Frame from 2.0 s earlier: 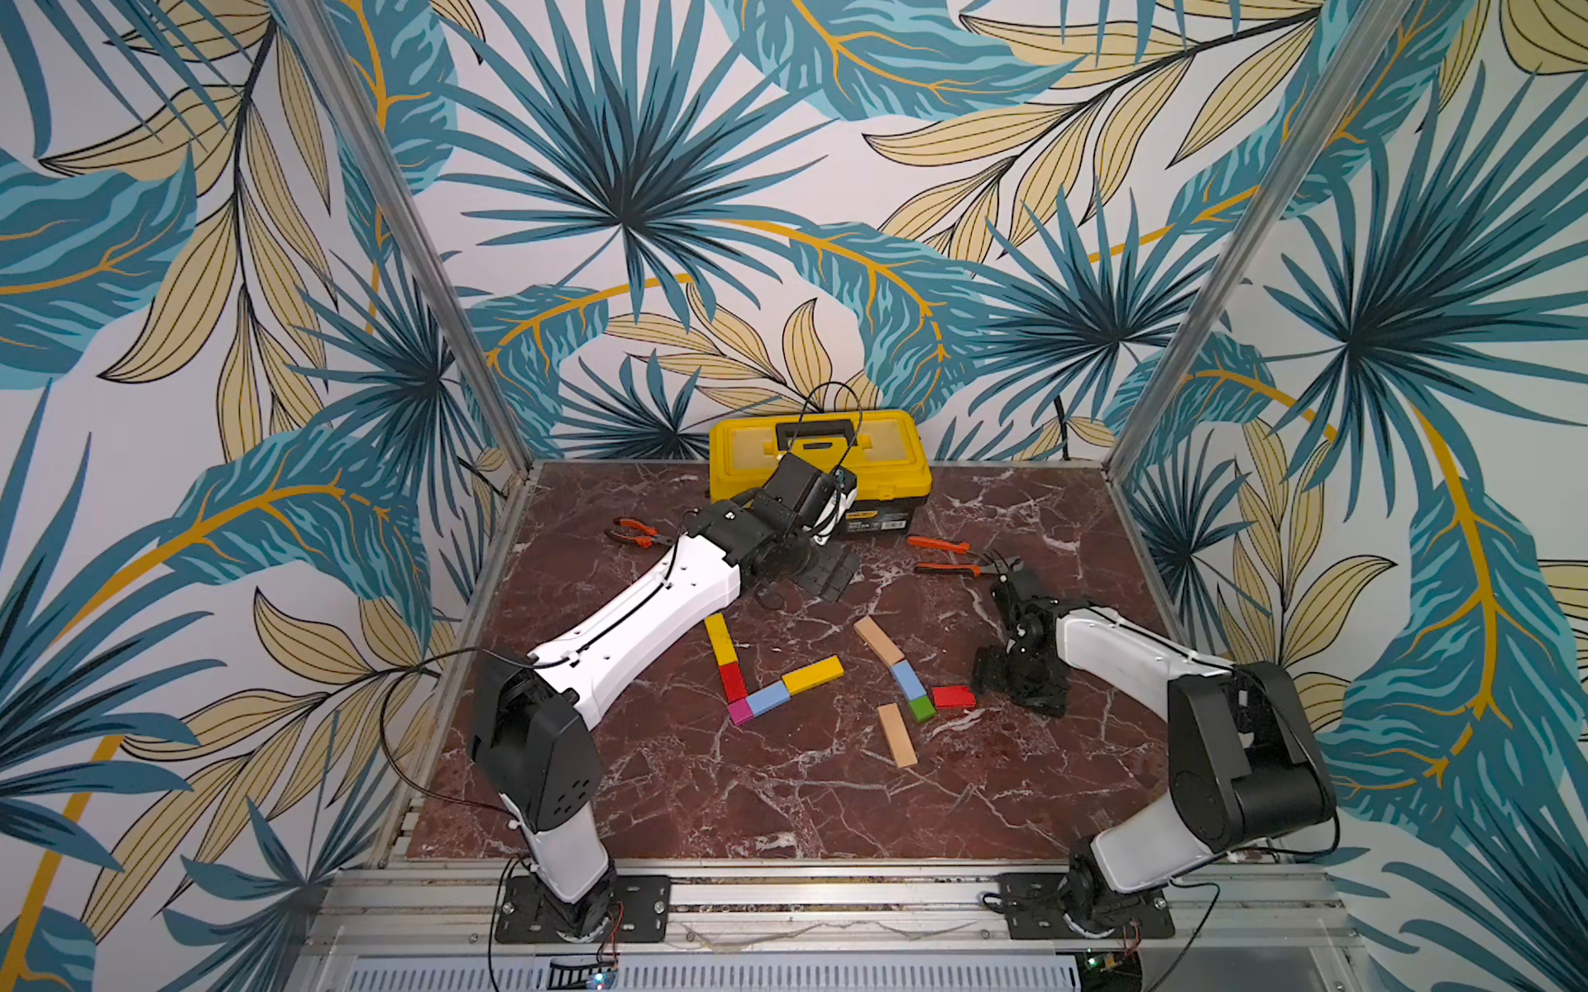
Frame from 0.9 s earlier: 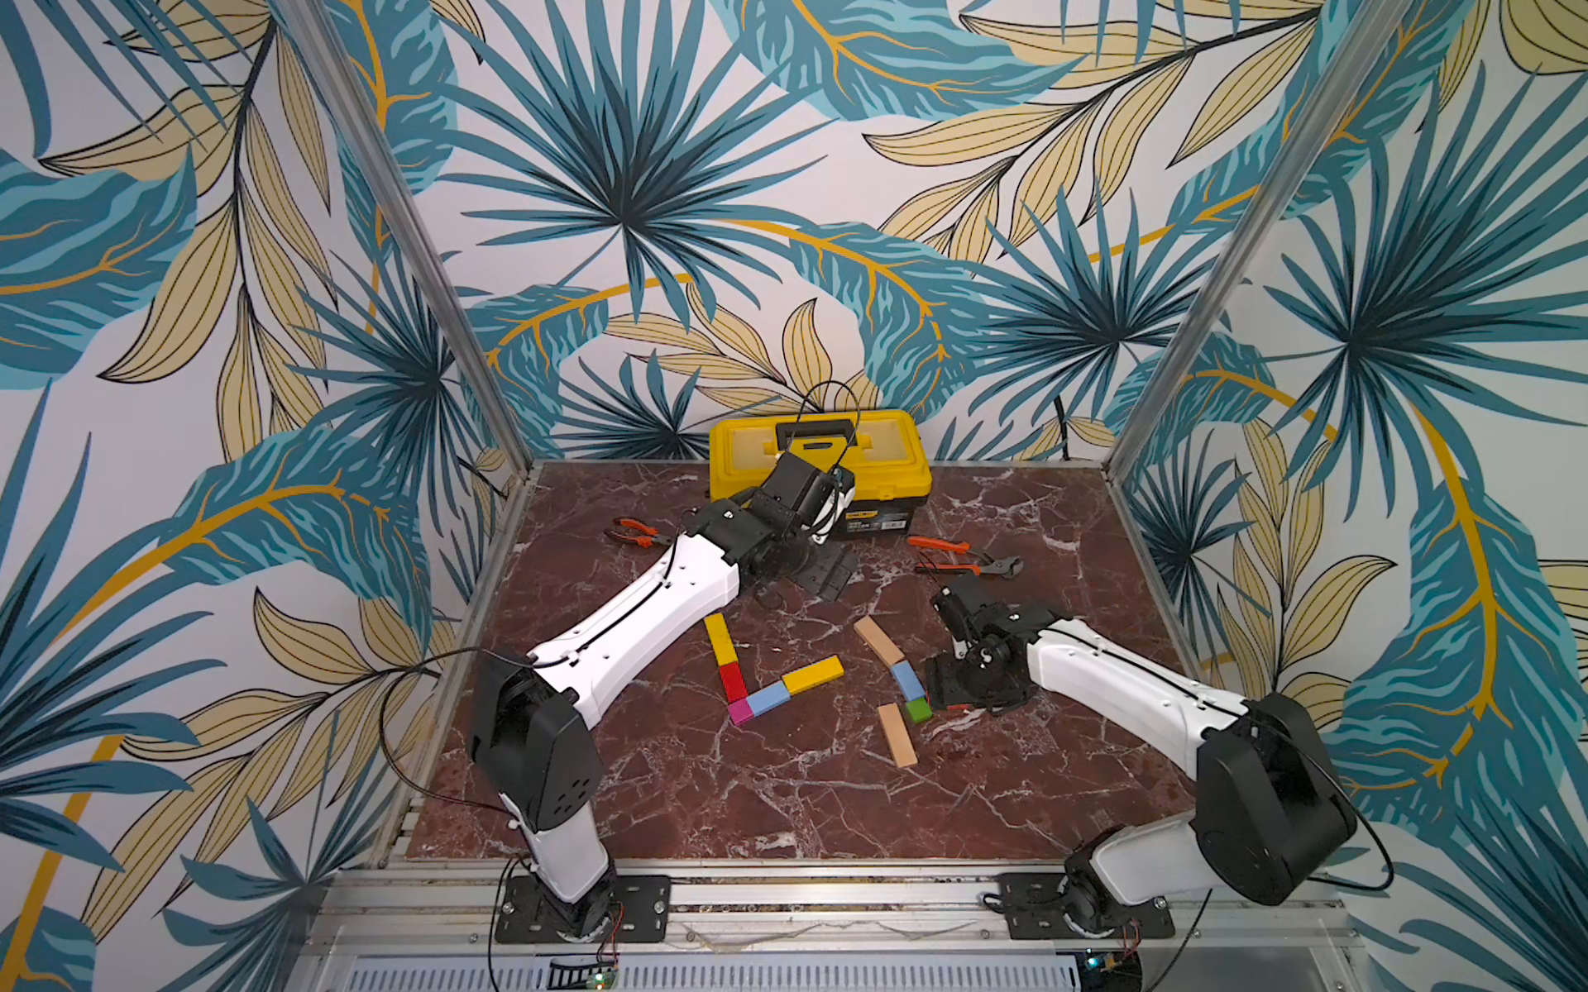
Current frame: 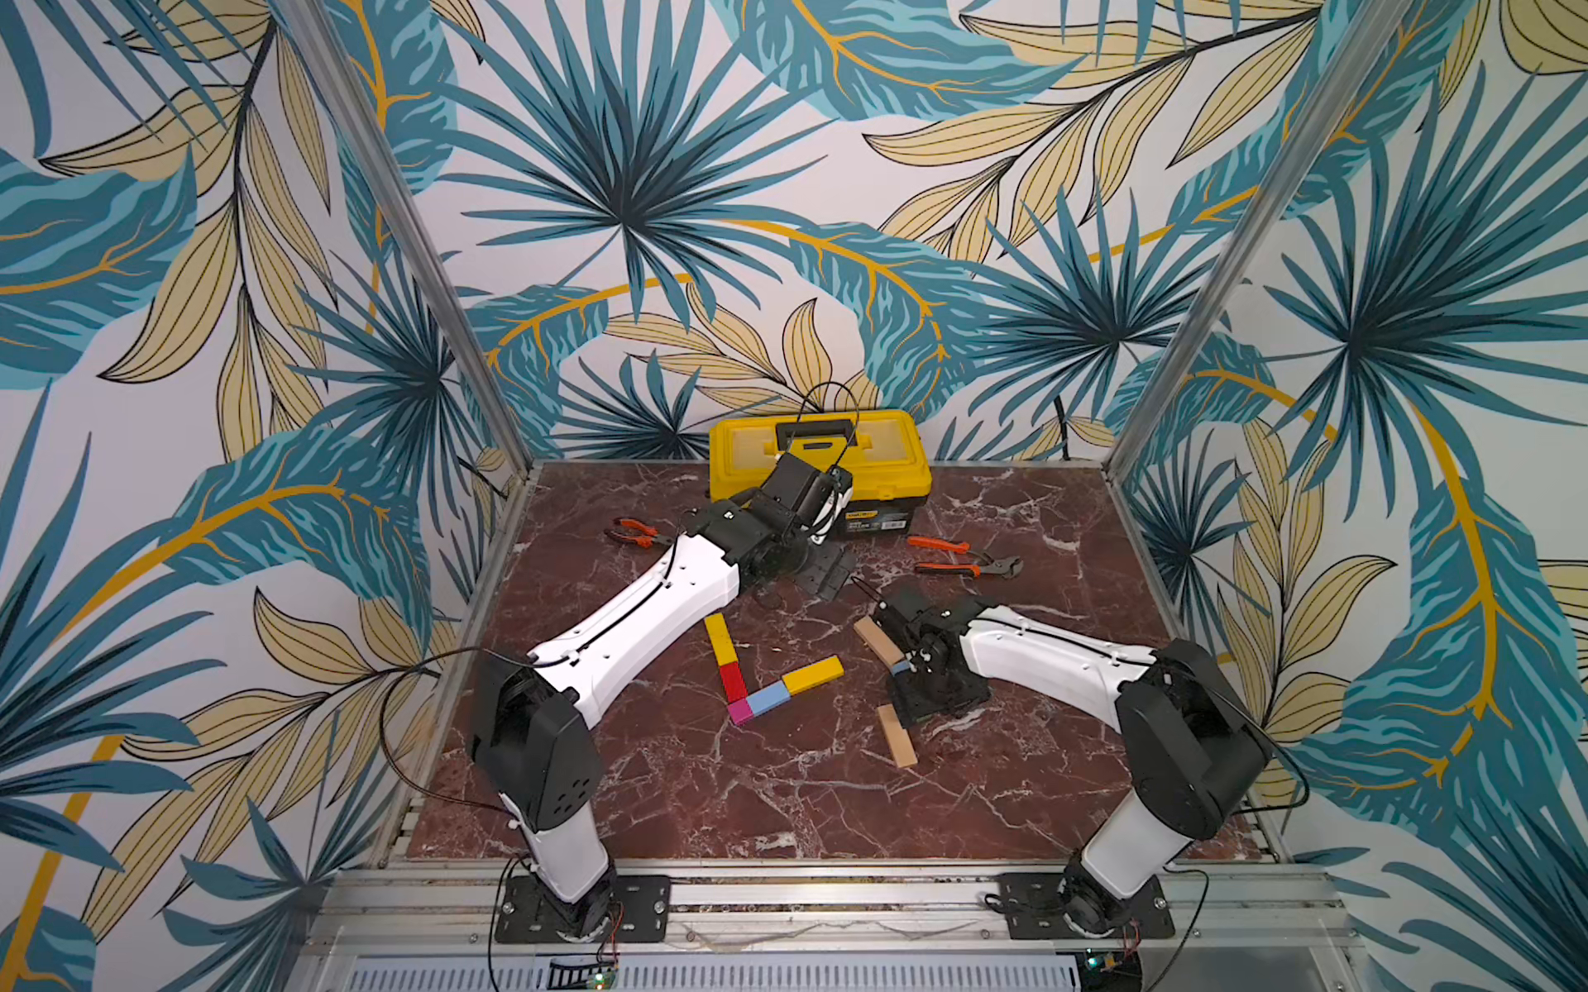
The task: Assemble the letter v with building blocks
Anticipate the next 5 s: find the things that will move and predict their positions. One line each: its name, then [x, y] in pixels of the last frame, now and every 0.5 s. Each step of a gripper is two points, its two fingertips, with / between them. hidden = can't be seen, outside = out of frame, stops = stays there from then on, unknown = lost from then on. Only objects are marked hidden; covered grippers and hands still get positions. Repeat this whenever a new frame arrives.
long natural wood block: [896, 734] [896, 734] [896, 734] [895, 734] [892, 732] [889, 730] [954, 672] [988, 657] hidden hidden hidden
robot's left gripper: [789, 539]/[842, 571] [789, 539]/[842, 571] [784, 536]/[838, 568] [762, 531]/[819, 561] [760, 536]/[817, 565] [759, 535]/[815, 564] [759, 534]/[816, 563] [822, 518]/[874, 551] [861, 530]/[909, 565] stops
robot's right gripper: [908, 716]/[957, 700] [913, 714]/[963, 696] [897, 712]/[946, 695] [870, 737]/[912, 722] [875, 742]/[906, 732] [875, 735]/[892, 729] [934, 656]/[953, 657] [980, 647]/[997, 654] [981, 662]/[998, 670] [973, 658]/[1005, 676] [953, 668]/[995, 696]

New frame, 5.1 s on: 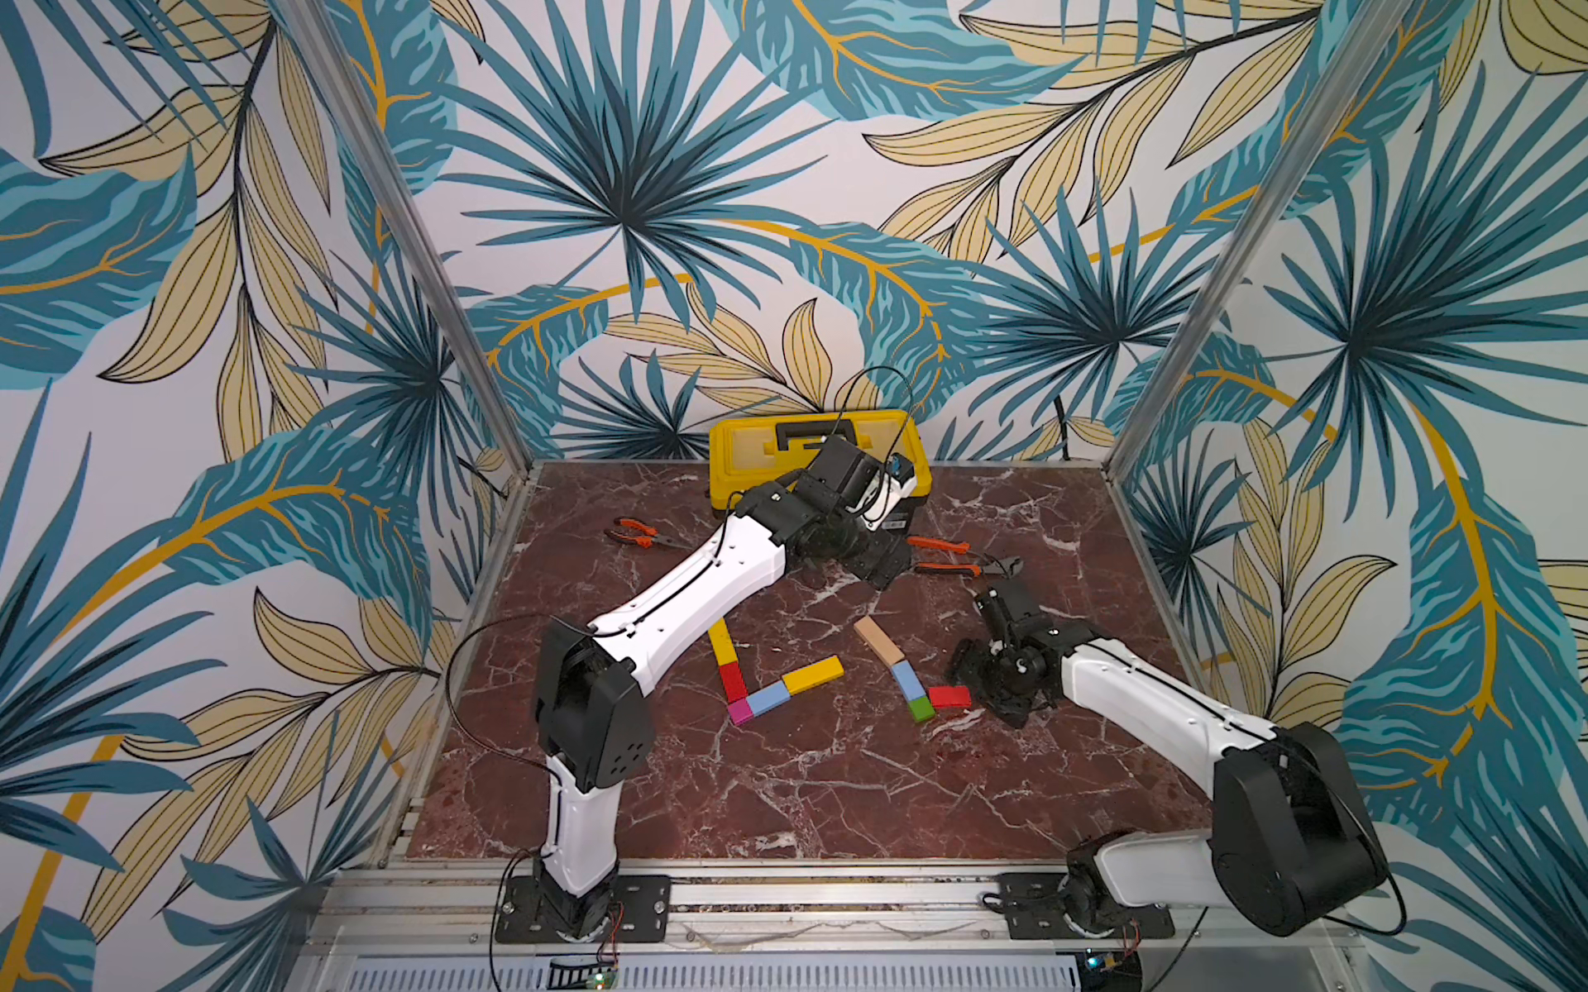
robot's right gripper: [946, 678]/[988, 707] [927, 680]/[967, 711] [925, 672]/[965, 703] [947, 658]/[992, 691] [958, 668]/[1004, 701] [946, 666]/[990, 697] [940, 658]/[984, 689] [937, 648]/[983, 678] [961, 609]/[1010, 638] stops

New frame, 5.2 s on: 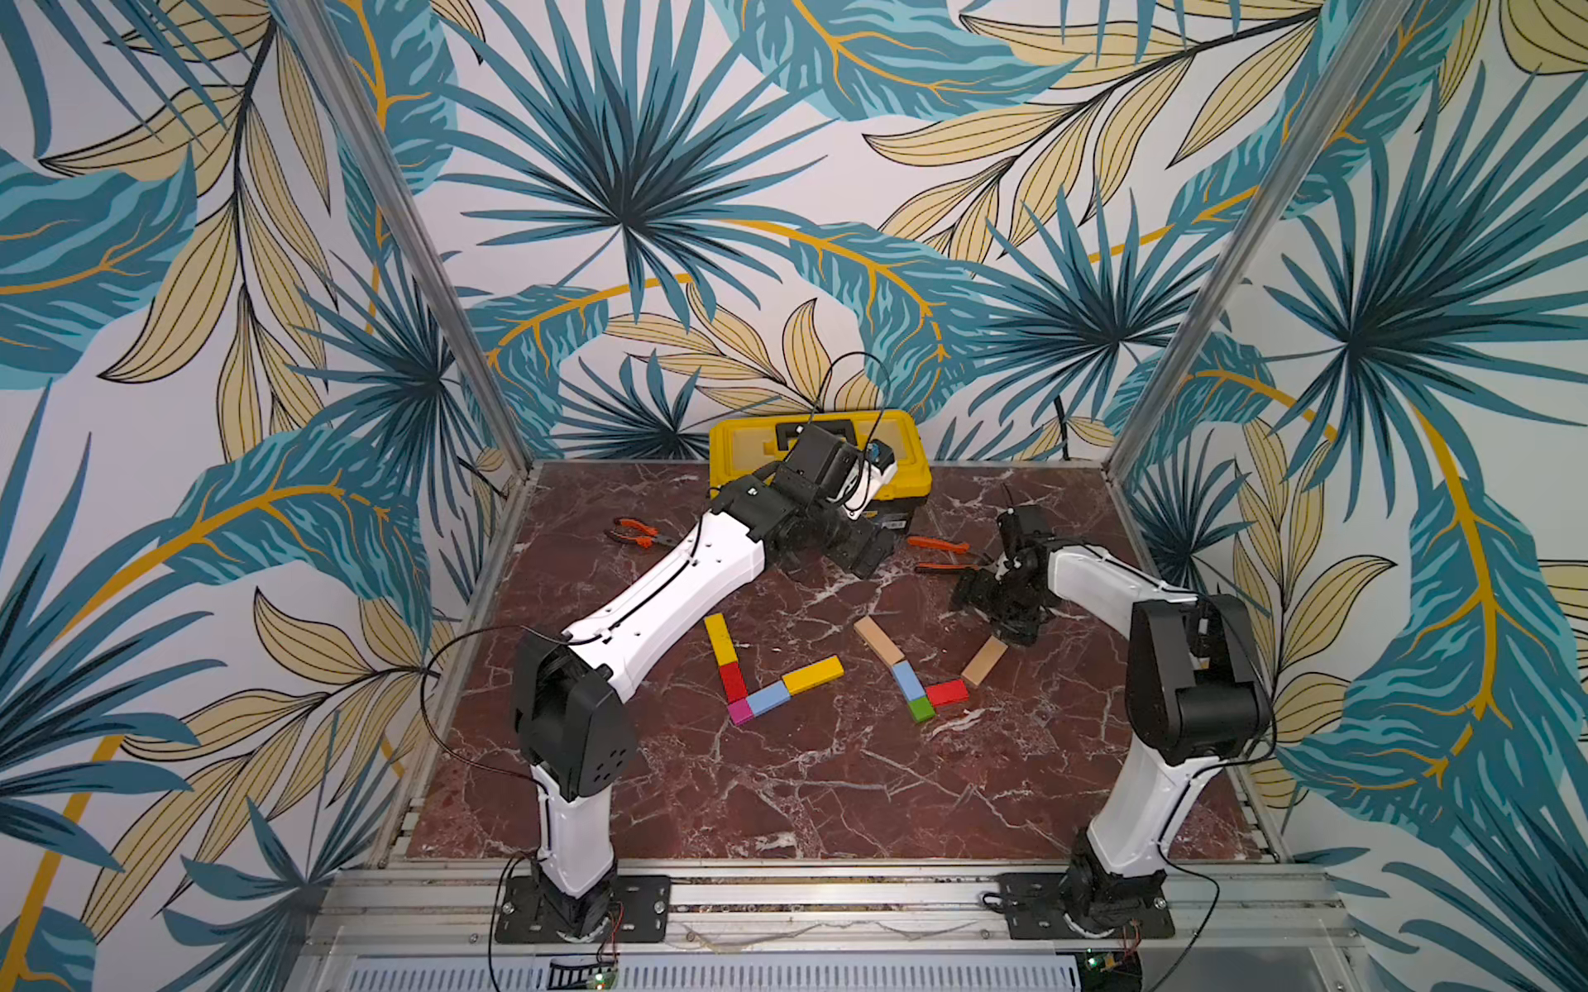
robot's left gripper: [840, 515]/[889, 550] [839, 514]/[889, 550] [839, 514]/[889, 549] [840, 514]/[889, 549] [838, 513]/[888, 548] [800, 487]/[855, 521] [789, 497]/[846, 531] [788, 497]/[845, 531] [788, 497]/[844, 530] [788, 499]/[844, 532] [745, 501]/[805, 527]
robot's right gripper: [951, 608]/[999, 634] [951, 615]/[999, 640] [950, 618]/[1000, 644] [950, 623]/[1001, 649] [954, 618]/[1012, 641] [895, 686]/[959, 679] [898, 714]/[958, 693] [902, 733]/[961, 708] [912, 728]/[972, 704] [917, 724]/[977, 701] [940, 633]/[1008, 633]

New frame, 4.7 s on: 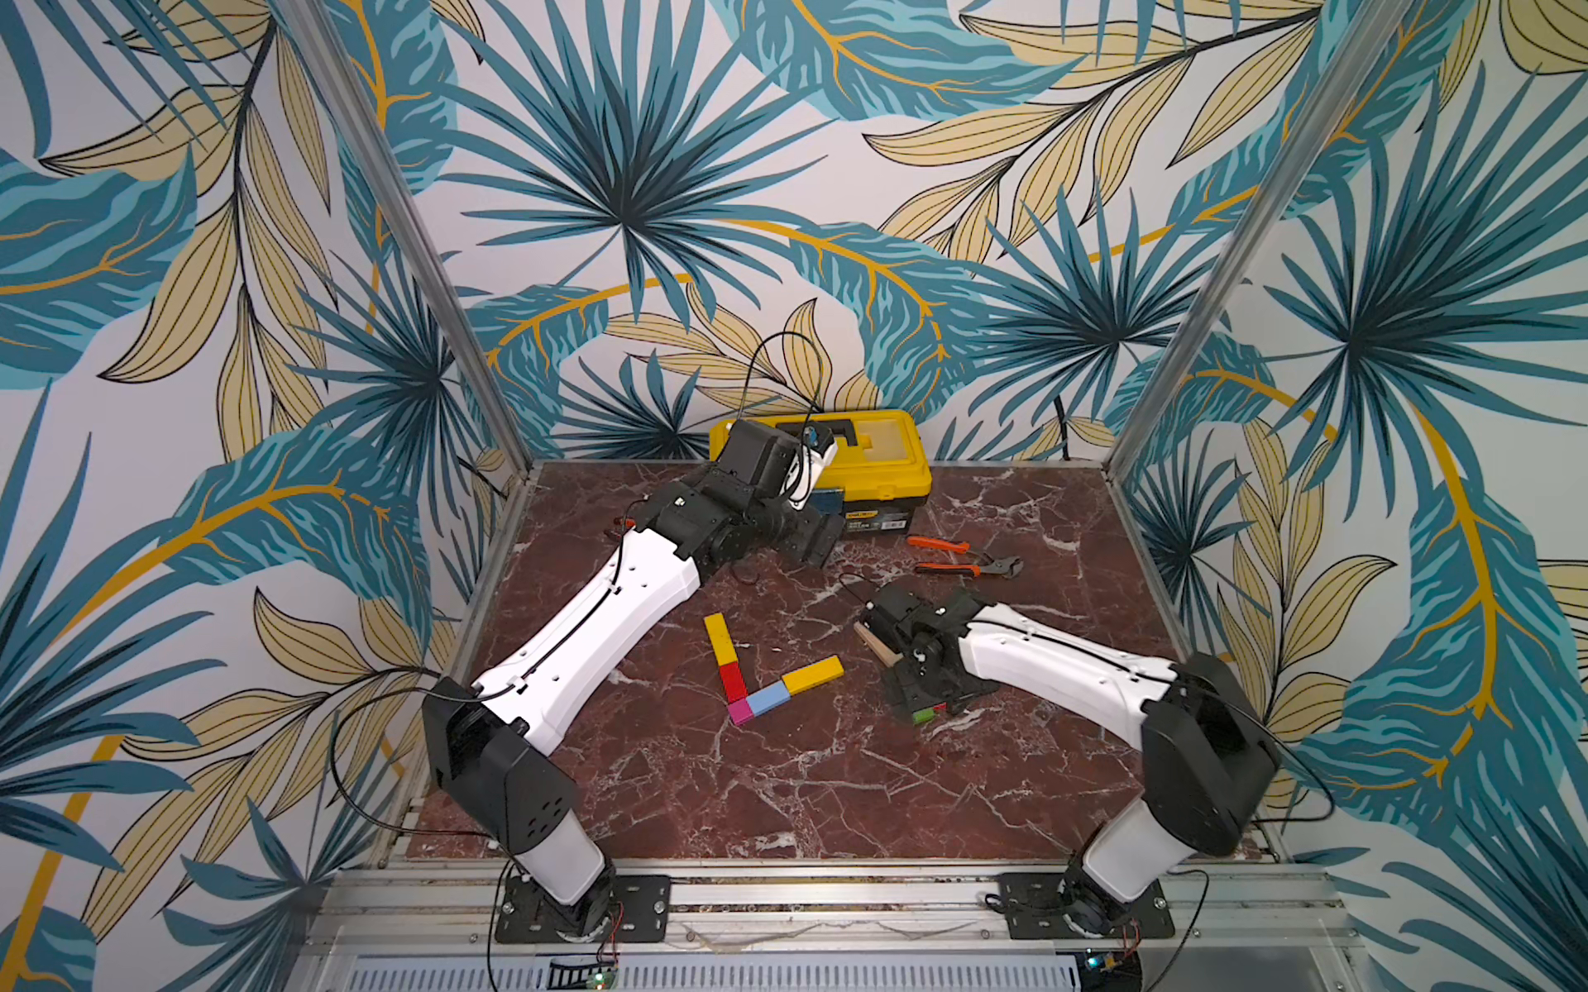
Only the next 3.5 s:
robot's left gripper: [782, 499]/[838, 531] [681, 516]/[746, 530] [603, 565]/[669, 559] [558, 608]/[622, 590] [570, 601]/[633, 590] [597, 591]/[658, 592] stops
robot's right gripper: [909, 702]/[971, 683] [985, 603]/[1052, 616] [1020, 570]/[1082, 590] [1025, 590]/[1086, 607] [1010, 590]/[1070, 601] stops

